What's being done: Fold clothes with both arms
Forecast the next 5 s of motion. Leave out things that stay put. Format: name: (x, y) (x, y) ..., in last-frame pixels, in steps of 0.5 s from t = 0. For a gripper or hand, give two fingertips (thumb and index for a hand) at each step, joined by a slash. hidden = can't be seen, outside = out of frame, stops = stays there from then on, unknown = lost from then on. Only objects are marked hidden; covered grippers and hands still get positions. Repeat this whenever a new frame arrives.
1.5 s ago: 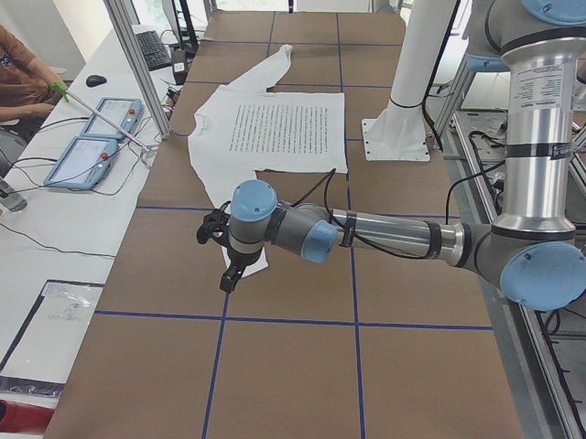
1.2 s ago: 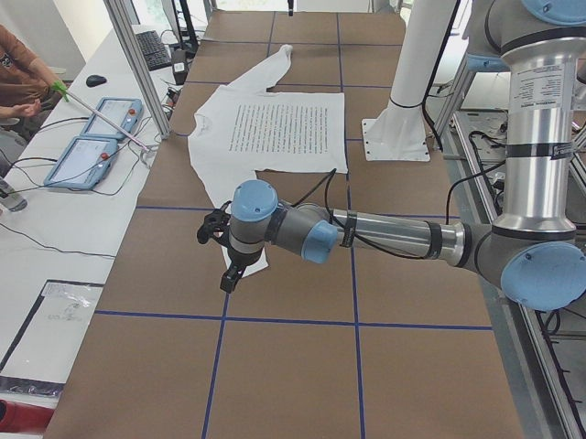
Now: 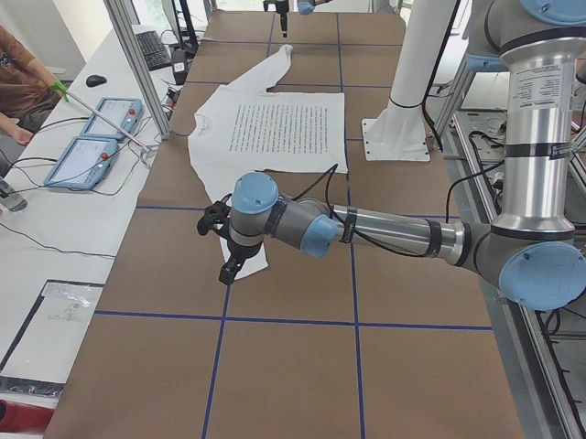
robot's left gripper: (229, 280)/(248, 254) (230, 280)/(248, 254) (230, 280)/(248, 254) (230, 280)/(248, 254) (230, 280)/(248, 254) (230, 279)/(248, 253) (230, 278)/(248, 252) (230, 276)/(248, 251) (230, 274)/(248, 248) (229, 268)/(248, 243) (228, 265)/(248, 240)
robot's right gripper: (286, 38)/(287, 32) (287, 44)/(288, 38) (285, 46)/(286, 41) (286, 48)/(287, 44) (286, 48)/(287, 44) (287, 48)/(288, 45) (287, 48)/(288, 46) (288, 48)/(288, 48) (287, 44)/(287, 44) (283, 29)/(283, 29) (270, 33)/(271, 33)

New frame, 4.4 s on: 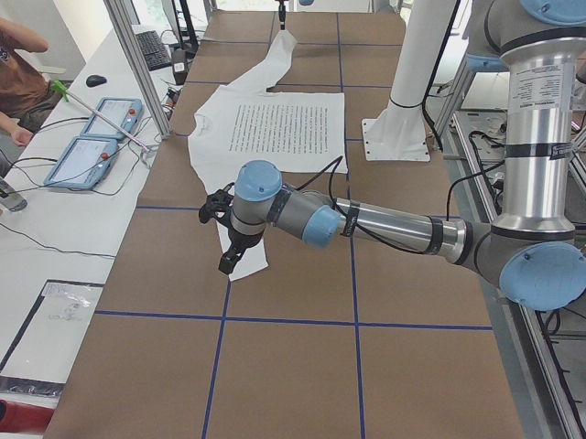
robot's left gripper: (229, 270)/(248, 245) (228, 265)/(248, 240) (228, 264)/(247, 239) (228, 260)/(245, 233) (228, 259)/(245, 233) (229, 260)/(245, 234) (226, 270)/(238, 243) (222, 280)/(230, 255) (230, 279)/(235, 257) (236, 280)/(240, 263) (233, 279)/(237, 264)
robot's right gripper: (284, 31)/(284, 31) (273, 30)/(273, 30) (260, 66)/(261, 66) (253, 110)/(253, 110) (252, 132)/(252, 132) (251, 139)/(254, 137) (244, 137)/(254, 133) (245, 102)/(256, 100) (247, 83)/(257, 81) stops

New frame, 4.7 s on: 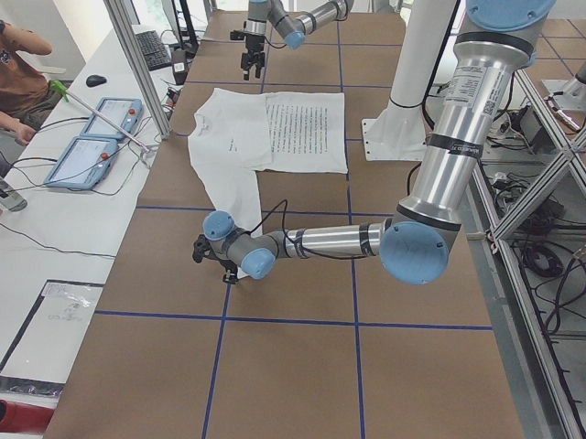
robot's left gripper: (235, 280)/(239, 264) (232, 280)/(236, 265) (231, 282)/(235, 269) (231, 282)/(235, 269) (232, 281)/(235, 271) (233, 274)/(233, 274) (232, 273)/(232, 272) (231, 282)/(236, 267) stops

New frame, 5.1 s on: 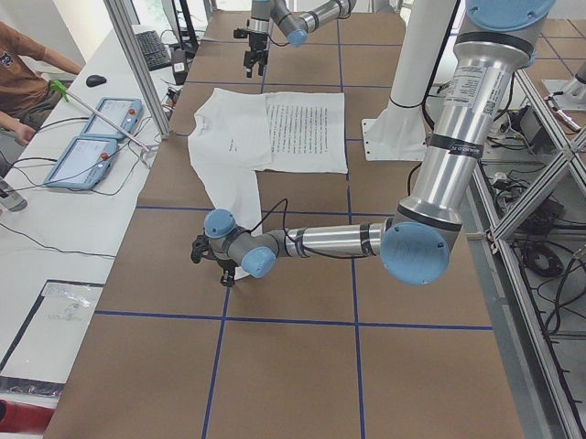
white long-sleeve printed shirt: (259, 145) (259, 145) (259, 145) (260, 144) (261, 143) (262, 141) (263, 138) (265, 134) stops
human hand on the left: (34, 130)/(35, 137) (34, 130)/(35, 137) (34, 130)/(35, 137) (34, 130)/(35, 137) (34, 130)/(35, 137) (34, 130)/(35, 137) (34, 130)/(35, 137) (34, 130)/(35, 137) (34, 130)/(35, 137) (32, 123)/(34, 130) (31, 117)/(34, 123)
robot's left gripper: (232, 283)/(236, 267) (232, 282)/(237, 267) (233, 281)/(237, 268) (235, 275)/(235, 274) (237, 247)/(237, 246) (250, 170)/(250, 170) (264, 107)/(264, 106) (275, 87)/(275, 86) (285, 86)/(285, 86) (284, 84)/(284, 83) (279, 85)/(279, 77)
robot's right gripper: (250, 79)/(261, 77) (250, 79)/(261, 77) (250, 79)/(261, 76) (250, 77)/(260, 75) (249, 73)/(259, 72) (250, 58)/(259, 56) (255, 45)/(262, 43) (257, 43)/(265, 40) stops

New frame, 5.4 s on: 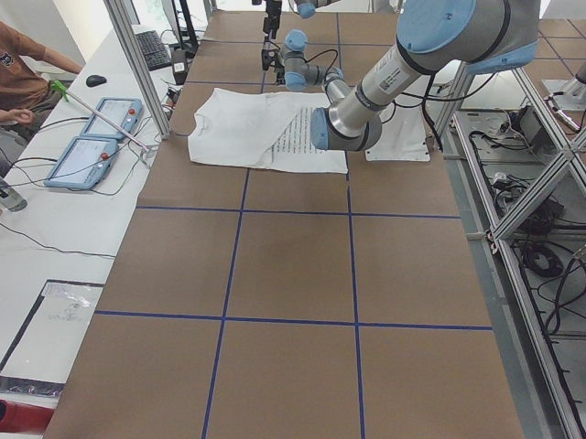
human hand on the left: (29, 112)/(34, 117) outside outside outside outside outside outside outside (49, 106)/(56, 109) stops
robot's left gripper: (277, 84)/(276, 73) (278, 97)/(278, 85) (284, 115)/(286, 102) (285, 119)/(287, 105) (286, 122)/(287, 108) (286, 123)/(287, 110) (286, 124)/(288, 110) (286, 125)/(288, 111) (286, 126)/(288, 113) (291, 132)/(291, 118) (329, 153)/(324, 141)
robot's right gripper: (267, 43)/(274, 40) (290, 57)/(297, 53) (315, 83)/(324, 79) (334, 95)/(343, 91) (340, 97)/(349, 92) (341, 97)/(349, 92) (341, 98)/(349, 93) (341, 98)/(348, 94) (342, 97)/(345, 95) stops

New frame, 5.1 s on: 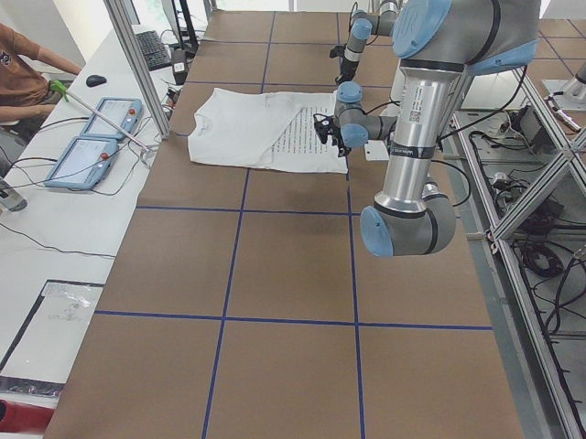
robot's left gripper: (338, 157)/(333, 145) (350, 169)/(344, 159) (350, 175)/(344, 165) (345, 176)/(340, 166) (346, 174)/(343, 167) (344, 168)/(343, 168) (354, 158)/(354, 157) (370, 152)/(370, 152) (349, 135)/(349, 135) (298, 132)/(297, 132) (254, 144)/(254, 144)
robot's right gripper: (340, 93)/(341, 93) (338, 91)/(338, 91) (337, 91)/(337, 91) (337, 91)/(337, 91) (337, 90)/(337, 90) (337, 90)/(337, 90) (341, 91)/(341, 91) (350, 90)/(350, 90) (338, 76)/(338, 76) (299, 72)/(299, 72) (260, 71)/(261, 71)

